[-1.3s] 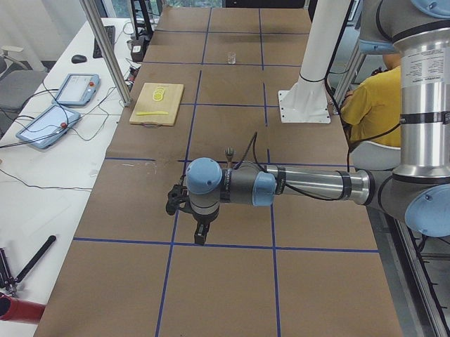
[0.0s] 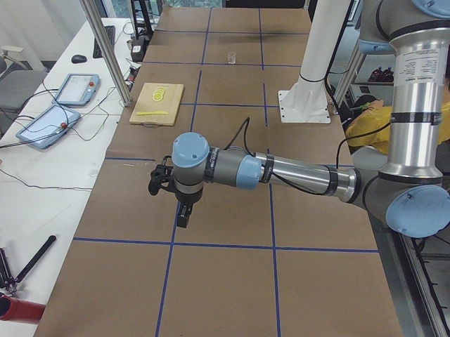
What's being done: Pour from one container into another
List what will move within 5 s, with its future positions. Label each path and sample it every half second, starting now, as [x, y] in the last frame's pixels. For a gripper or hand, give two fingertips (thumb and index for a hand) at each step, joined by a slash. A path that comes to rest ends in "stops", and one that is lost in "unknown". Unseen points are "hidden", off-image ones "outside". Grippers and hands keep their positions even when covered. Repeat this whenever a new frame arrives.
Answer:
robot's left gripper: [181, 220]/[189, 196] [164, 199]/[178, 177] [152, 175]/[173, 159] [159, 147]/[176, 132] [182, 147]/[195, 131] [199, 151]/[208, 136] [215, 153]/[222, 138] [224, 158]/[230, 144] [226, 162]/[232, 149] [226, 165]/[231, 152] [226, 165]/[230, 155]

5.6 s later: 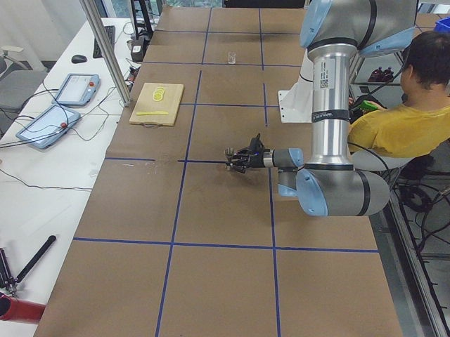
small metal jigger: [229, 159] [229, 157] [230, 145] [230, 130] [231, 115] [228, 94] [227, 78] [230, 76] stops
robot's left gripper: [226, 164]/[228, 157] [226, 162]/[227, 159] [226, 156]/[228, 153] [228, 140]/[231, 137] [226, 120]/[230, 119] [227, 98]/[230, 98] [223, 83]/[227, 82] [223, 78]/[226, 77] [226, 77]/[230, 77] [229, 81]/[232, 81] [227, 81]/[231, 81]
robot's right gripper: [225, 5]/outside [225, 5]/outside [225, 5]/outside [225, 6]/[222, 0] [224, 5]/outside [223, 4]/outside [221, 6]/[219, 1] [218, 17]/[218, 12] [220, 30]/[220, 24] [225, 31]/[224, 26] [226, 40]/[225, 34]

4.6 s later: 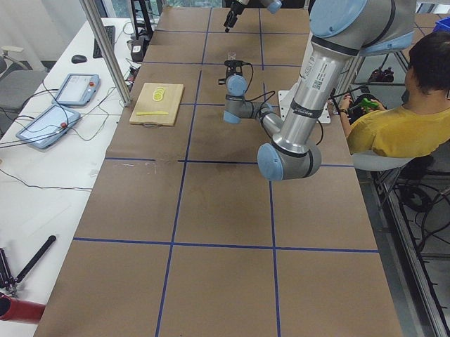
robot's right gripper: [226, 32]/[224, 27] [226, 41]/[226, 35] [229, 47]/[229, 39] [231, 53]/[231, 45] [231, 56]/[231, 48] [232, 61]/[231, 53] [231, 62]/[231, 54] [230, 62]/[230, 56] [230, 61]/[230, 57] [229, 59]/[229, 54] [226, 52]/[224, 47]

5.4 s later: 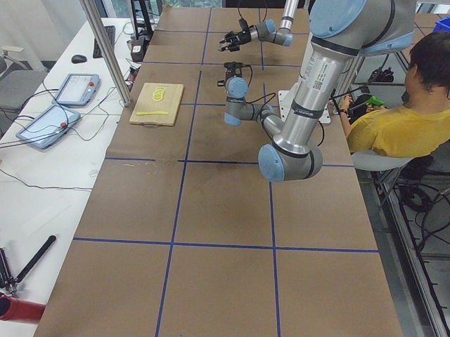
robot's right gripper: [221, 50]/[219, 44] [217, 46]/[214, 40] [217, 53]/[215, 45] [221, 58]/[218, 49] stops

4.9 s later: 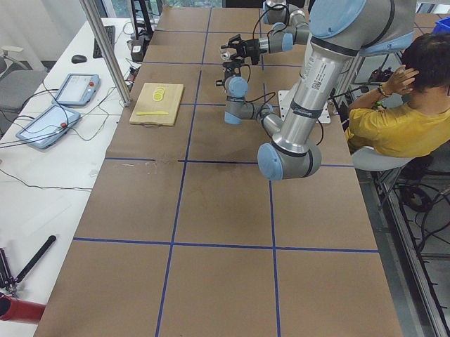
small metal jigger: [229, 74] [229, 74] [229, 74] [229, 74] [229, 73] [227, 73] [218, 76] [212, 86] [210, 104] [208, 123] [211, 133]
small clear glass cup: [226, 54] [226, 54] [225, 53] [224, 50] [222, 48] [219, 46] [214, 44] [210, 42] stops
person's hand: [412, 89]/[416, 79] [410, 87]/[412, 76] [408, 85]/[409, 74] [407, 85]/[408, 74] [407, 85]/[407, 74] [406, 84]/[407, 74] [406, 85]/[406, 75] [406, 86]/[406, 76] [408, 88]/[407, 78] [410, 90]/[408, 79] [406, 87]/[405, 76]
robot's left gripper: [224, 82]/[228, 82] [224, 82]/[228, 82] [224, 82]/[228, 82] [224, 82]/[228, 82] [224, 82]/[228, 82] [224, 81]/[227, 81] [216, 81]/[219, 81] [209, 90]/[212, 90] [209, 108]/[214, 107] [208, 126]/[212, 124] [208, 137]/[211, 134]
robot's right gripper: [223, 58]/[221, 49] [222, 57]/[220, 49] [222, 56]/[220, 47] [222, 55]/[219, 45] [221, 56]/[218, 46] [216, 52]/[214, 43] [209, 49]/[207, 40] stops

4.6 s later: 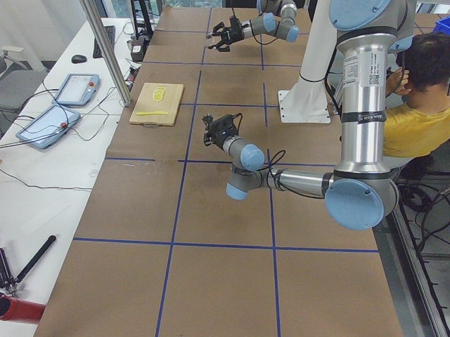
small metal jigger: [208, 126] [212, 134] [215, 143] [219, 151] [221, 155] [224, 159] [227, 159] stops
person's hand: [410, 91]/[409, 79] [406, 86]/[405, 76] [402, 82]/[401, 72] [398, 79]/[398, 70] [397, 79]/[398, 70] [397, 79]/[398, 71] outside outside outside outside [376, 76]/[380, 69]
robot's left gripper: [207, 128]/[211, 126] [208, 138]/[212, 135] [210, 146]/[212, 143] [215, 153]/[217, 150] [218, 162]/[220, 159] [220, 163]/[222, 160] [224, 162]/[226, 159] stops

